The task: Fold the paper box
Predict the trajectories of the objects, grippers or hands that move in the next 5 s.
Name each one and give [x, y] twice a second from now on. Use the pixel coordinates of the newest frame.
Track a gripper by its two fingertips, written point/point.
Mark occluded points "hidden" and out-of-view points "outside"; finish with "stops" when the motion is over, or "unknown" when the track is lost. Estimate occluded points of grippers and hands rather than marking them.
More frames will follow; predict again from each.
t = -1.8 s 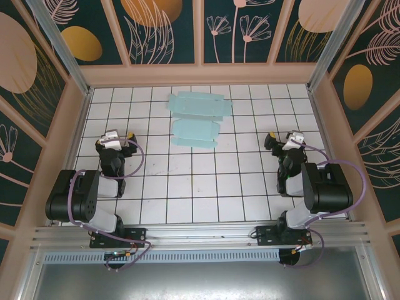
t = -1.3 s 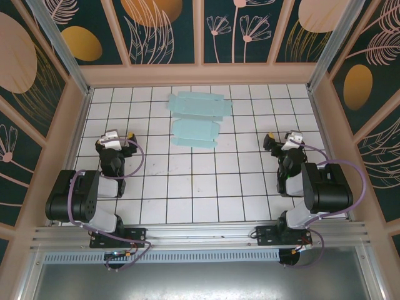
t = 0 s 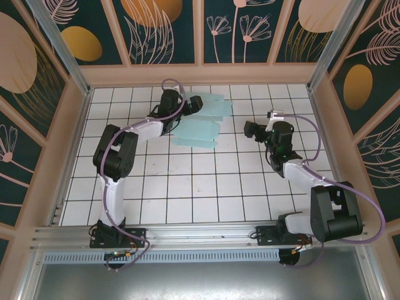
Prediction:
light blue paper box: [198, 119] [195, 120] [182, 126] [171, 130] [172, 131] [189, 139] [195, 142] [195, 142] [197, 144] [199, 146] [201, 148]
robot's left gripper: [182, 105]/[199, 101] [184, 123]/[200, 118] [161, 133]/[178, 128] [168, 106]/[186, 102] [173, 116]/[190, 114] [196, 125]/[211, 129] [200, 121]/[215, 128] [192, 132]/[201, 131] [193, 141]/[199, 141] [198, 148]/[203, 152] [199, 150]/[204, 155]
robot's right gripper: [250, 122]/[270, 124] [245, 124]/[264, 126] [243, 122]/[262, 124] [234, 118]/[253, 118] [238, 120]/[257, 121] [240, 120]/[258, 121] [239, 121]/[257, 124] [231, 118]/[246, 120] [228, 117]/[244, 119] [223, 129]/[237, 128] [219, 130]/[224, 130]

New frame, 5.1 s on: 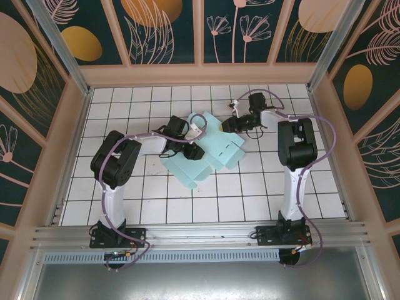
light blue paper box: [202, 149] [208, 147] [219, 140] [220, 136] [217, 135] [212, 135] [207, 137] [205, 139] stops
robot's left gripper: [199, 151]/[204, 155] [195, 133]/[208, 140] [186, 130]/[202, 128] [181, 131]/[198, 128] [170, 131]/[186, 125] [176, 125]/[192, 122] [194, 93]/[210, 91] [207, 97]/[221, 97] [209, 100]/[222, 102] [210, 110]/[222, 112] [215, 112]/[224, 109]
robot's right gripper: [220, 129]/[223, 129] [228, 129]/[228, 129] [244, 129]/[244, 129] [243, 124]/[243, 124] [239, 124]/[240, 124] [233, 118]/[233, 118] [227, 122]/[228, 122] stops

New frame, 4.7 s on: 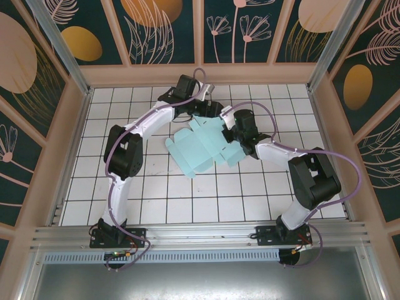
robot's left gripper: [213, 112]/[223, 112] [217, 113]/[224, 110] [219, 112]/[225, 108] [218, 112]/[224, 109] [211, 112]/[222, 106] [176, 115]/[191, 118] [183, 120]/[194, 123] [188, 123]/[197, 125] [193, 129]/[202, 131] [199, 132]/[208, 136] [202, 133]/[212, 137]

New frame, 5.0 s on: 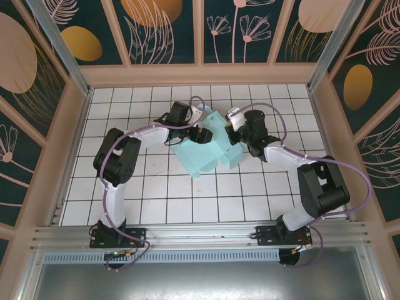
light blue paper box: [207, 141] [207, 141] [204, 142] [208, 141] [202, 149] [201, 154] [202, 153] [201, 153] [200, 149] stops
robot's left gripper: [202, 133]/[212, 137] [204, 133]/[214, 137] [200, 129]/[211, 133] [175, 111]/[193, 114] [148, 107]/[165, 101] [152, 120]/[166, 113] [164, 121]/[173, 116] [157, 133]/[170, 127] [182, 143]/[187, 142] [179, 148]/[183, 147] [175, 140]/[183, 138]
robot's right gripper: [227, 126]/[227, 126] [227, 126]/[227, 126] [227, 125]/[227, 125] [229, 125]/[229, 124] [220, 128]/[220, 127] [210, 131]/[210, 131] [208, 131]/[208, 131] [213, 130]/[213, 129] [213, 126]/[213, 126] stops

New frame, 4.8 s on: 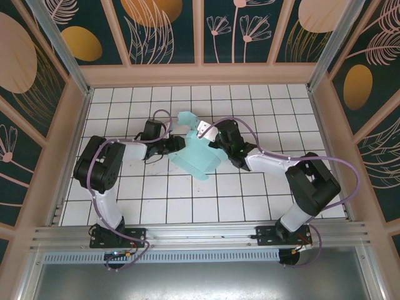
light blue paper box: [200, 147] [200, 148] [200, 149] [201, 151] [202, 152] [206, 154] stops
robot's left gripper: [179, 146]/[184, 144] [158, 117]/[168, 114] [167, 110]/[178, 108] [178, 127]/[187, 127] [179, 131]/[188, 132] [178, 134]/[188, 135] [179, 133]/[188, 134] [179, 134]/[187, 135] [182, 133]/[189, 135] [185, 137]/[192, 138] [186, 136]/[193, 138]

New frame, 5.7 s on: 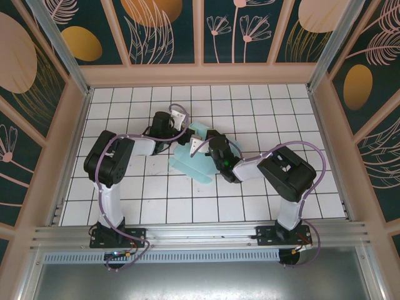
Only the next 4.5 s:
robot's right gripper: [209, 131]/[209, 131] [206, 136]/[208, 129] [199, 141]/[206, 129] [212, 107]/[221, 106] [201, 118]/[208, 120] [200, 125]/[205, 126] [198, 125]/[204, 125] [195, 127]/[201, 127] [195, 129]/[200, 129] [194, 130]/[199, 131]

